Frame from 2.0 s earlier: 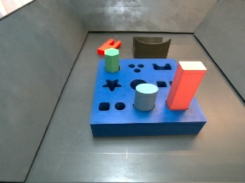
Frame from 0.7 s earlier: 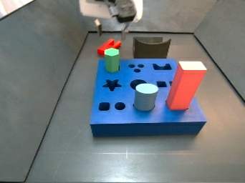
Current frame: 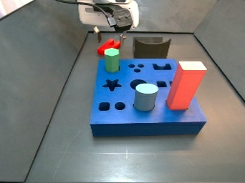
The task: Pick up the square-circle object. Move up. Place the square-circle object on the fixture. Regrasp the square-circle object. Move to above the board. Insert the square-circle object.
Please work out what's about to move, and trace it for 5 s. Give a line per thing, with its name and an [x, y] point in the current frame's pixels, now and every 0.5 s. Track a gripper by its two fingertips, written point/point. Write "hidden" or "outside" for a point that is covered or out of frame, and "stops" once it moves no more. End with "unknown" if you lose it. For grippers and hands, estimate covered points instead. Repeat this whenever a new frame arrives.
red two-pronged square-circle object: [109, 47] [109, 47] [109, 47] [108, 47] [109, 48] [109, 41] [109, 33] [109, 24] [108, 8] [110, 2] [120, 6]
gripper: [121, 45]/[102, 43] [120, 52]/[100, 49] [116, 53]/[97, 50] [111, 52]/[102, 50] [112, 53]/[104, 51] [113, 52]/[104, 50] [112, 40]/[103, 39] [113, 27]/[103, 27] [112, 10]/[101, 10] [116, 7]/[105, 7] [127, 10]/[115, 11]

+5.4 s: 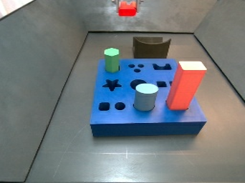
red two-pronged square-circle object: [127, 9] [138, 5] [147, 3] [151, 5] [152, 13] [151, 33] [151, 42] stops
gripper: [135, 12]/[123, 12] [146, 8]/[134, 9] [155, 5]/[143, 6] [162, 5]/[150, 6] [160, 12]/[149, 12] [159, 32]/[148, 32] [159, 41]/[148, 41] [166, 39]/[143, 38] [170, 22]/[145, 21] [174, 6]/[147, 4] [176, 2]/outside

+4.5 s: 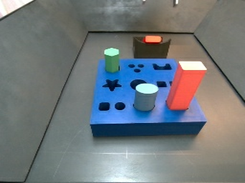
gripper: [174, 6]/[147, 4] [176, 2]/outside [175, 2]/outside [173, 1]/outside outside outside outside [164, 19]/[140, 18] [162, 34]/[139, 34] [162, 40]/[140, 41] [156, 41]/[146, 41]

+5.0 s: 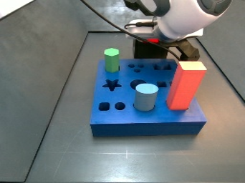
red two-pronged square-circle object: [151, 44] [151, 26] [152, 4] hidden hidden hidden [134, 0] [127, 0] [122, 8] [121, 22] [122, 56]
gripper: [156, 41]/[146, 41] [158, 26]/[146, 26] [159, 6]/[146, 6] outside outside outside outside outside outside [135, 15]/[112, 13] [134, 49]/[113, 49]

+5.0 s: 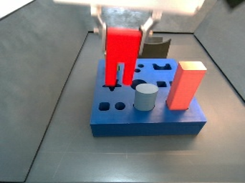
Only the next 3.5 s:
red two-pronged square-circle object: [122, 56] [120, 75] [119, 86] [114, 84] [114, 85] [114, 87] [101, 89] [90, 100]
blue board with shaped holes: [145, 96] [145, 96] [145, 96] [145, 96] [145, 96] [145, 96] [135, 95] [125, 96]
light blue oval peg: [145, 97] [145, 97] [145, 97] [145, 97] [145, 97] [145, 97] [134, 96] [123, 97]
salmon rectangular block: [185, 85] [185, 85] [185, 85] [185, 85] [185, 85] [185, 85] [173, 86] [162, 88]
gripper: [134, 49]/[113, 49] [131, 72]/[111, 71] [130, 82]/[110, 81] [125, 80]/[106, 79] [125, 81]/[106, 80] [125, 83]/[105, 83] [111, 86]/[93, 86] [100, 97]/[83, 97]

